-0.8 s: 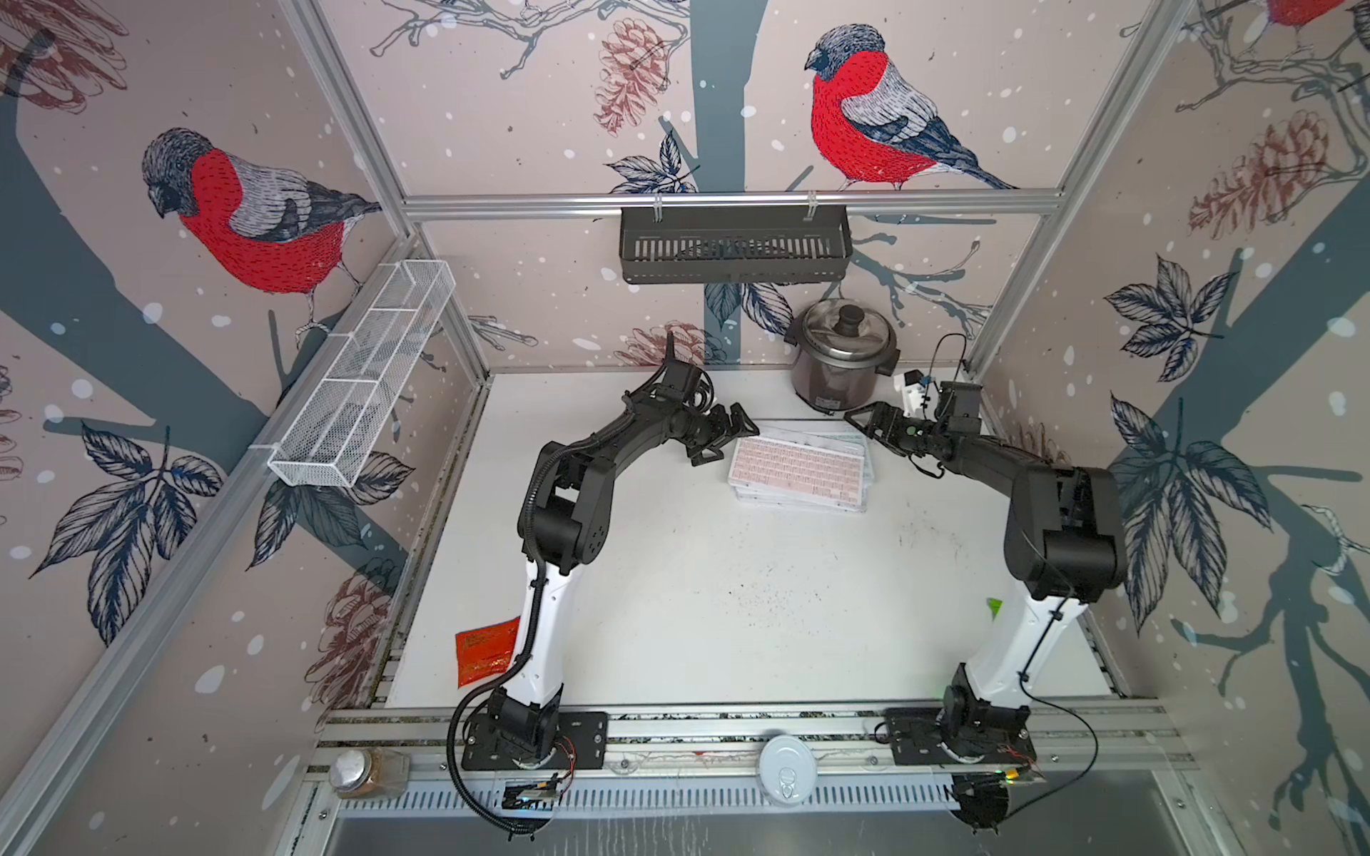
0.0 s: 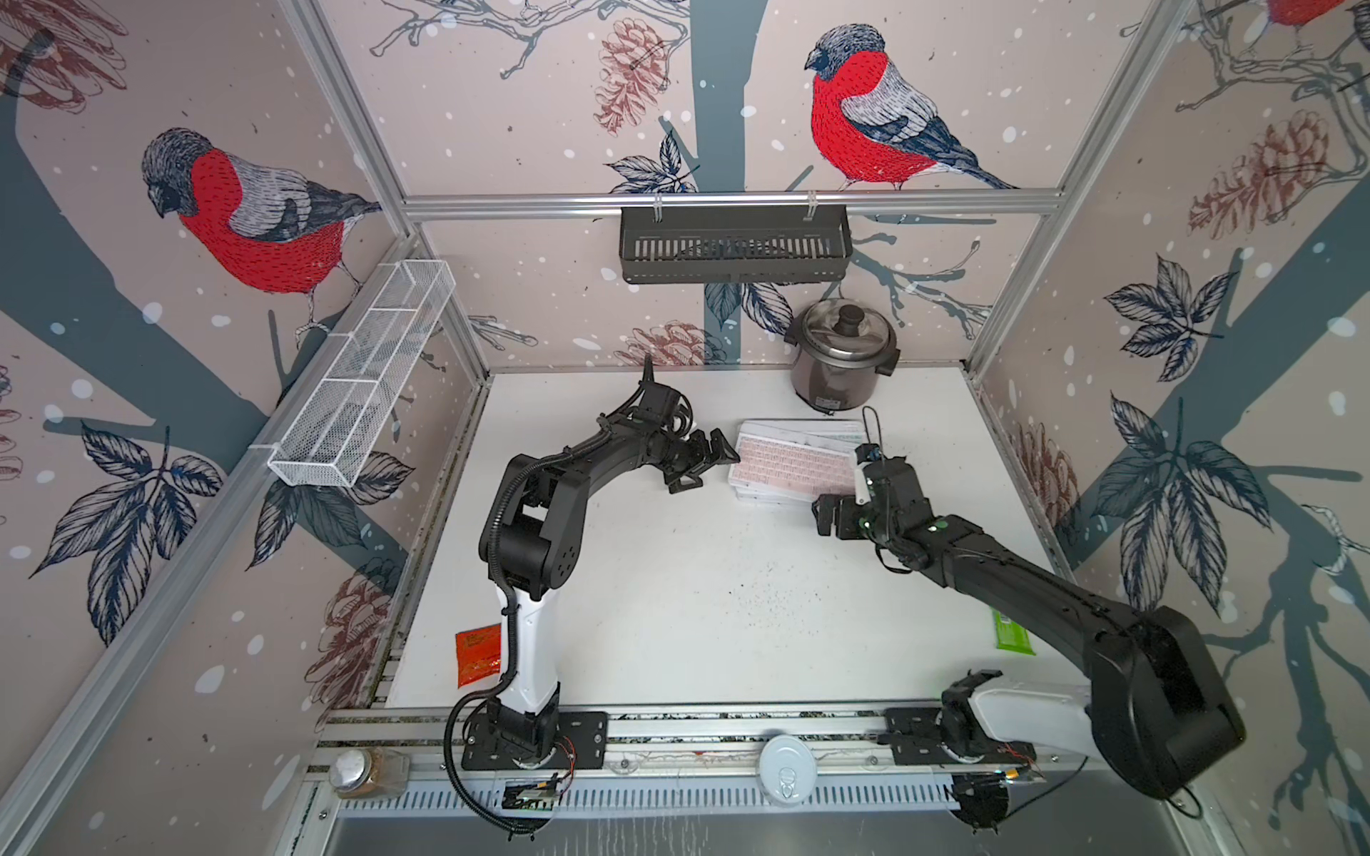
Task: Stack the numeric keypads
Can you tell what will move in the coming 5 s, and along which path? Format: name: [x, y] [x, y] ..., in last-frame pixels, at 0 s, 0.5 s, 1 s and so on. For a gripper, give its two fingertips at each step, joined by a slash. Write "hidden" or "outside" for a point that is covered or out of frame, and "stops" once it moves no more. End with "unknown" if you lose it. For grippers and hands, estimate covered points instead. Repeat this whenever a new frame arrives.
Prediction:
robot's left gripper: [704, 480]/[738, 458] [718, 474]/[751, 450] [727, 469]/[759, 445] [730, 460]/[763, 437] [733, 459]/[765, 435] [737, 458]/[769, 435] [732, 453]/[768, 432] [730, 451]/[767, 431] [736, 451]/[774, 432] [740, 453]/[779, 435] [714, 442]/[753, 425]
robot's right gripper: [816, 506]/[865, 506] [825, 510]/[878, 514] [836, 494]/[887, 503] [869, 448]/[914, 470] [834, 441]/[875, 462] [815, 443]/[859, 460] [844, 448]/[888, 469] [837, 452]/[878, 474] [834, 451]/[875, 472] [833, 454]/[874, 475] [841, 445]/[881, 467]

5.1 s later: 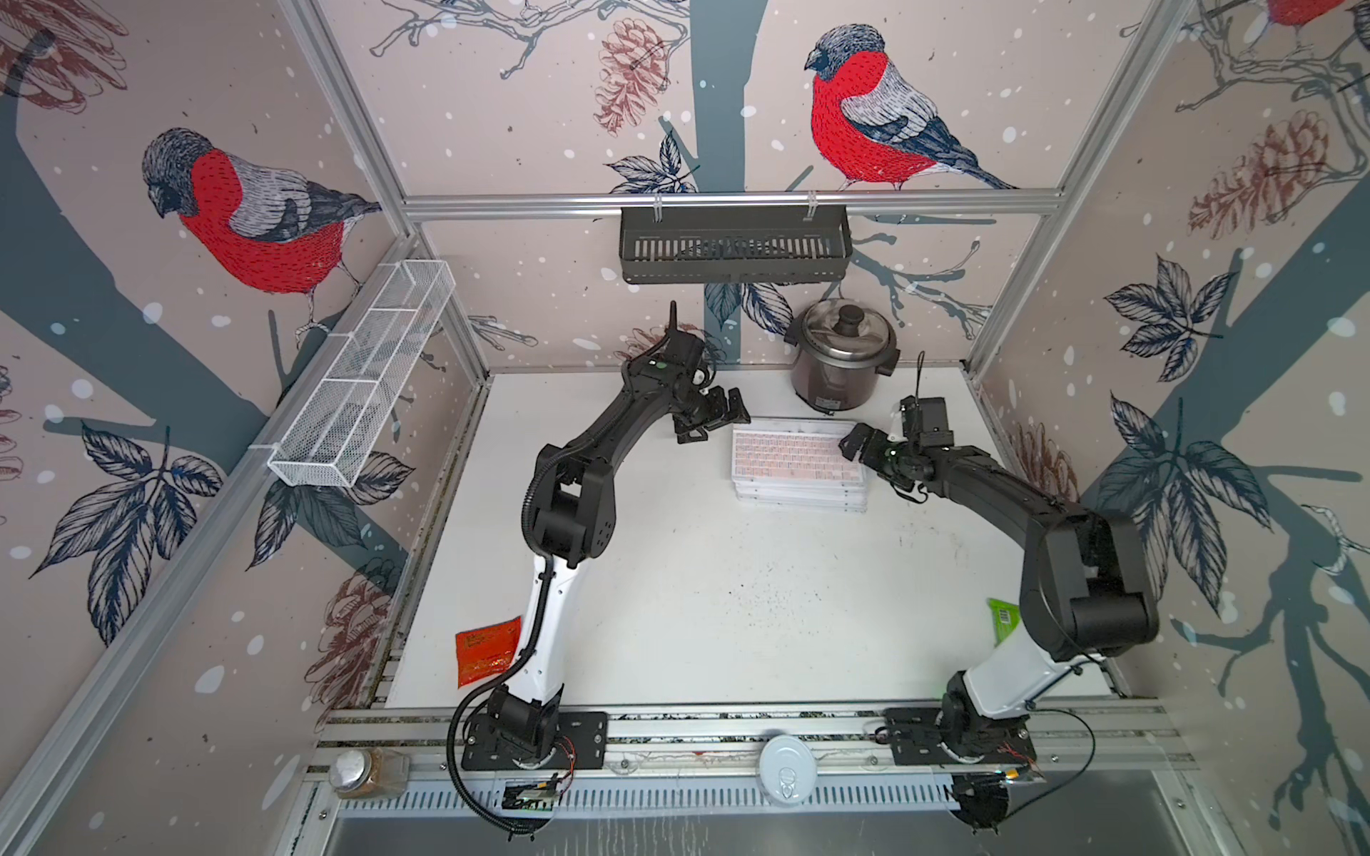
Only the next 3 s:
robot's left gripper: [707, 434]/[747, 418] [609, 419]/[656, 407] [491, 496]/[540, 471] [510, 496]/[562, 480] stops
robot's right gripper: [844, 443]/[884, 466] [935, 452]/[978, 485] [934, 485]/[989, 509] [931, 490]/[990, 513] [941, 470]/[998, 493] [926, 473]/[982, 492] [926, 475]/[982, 493]

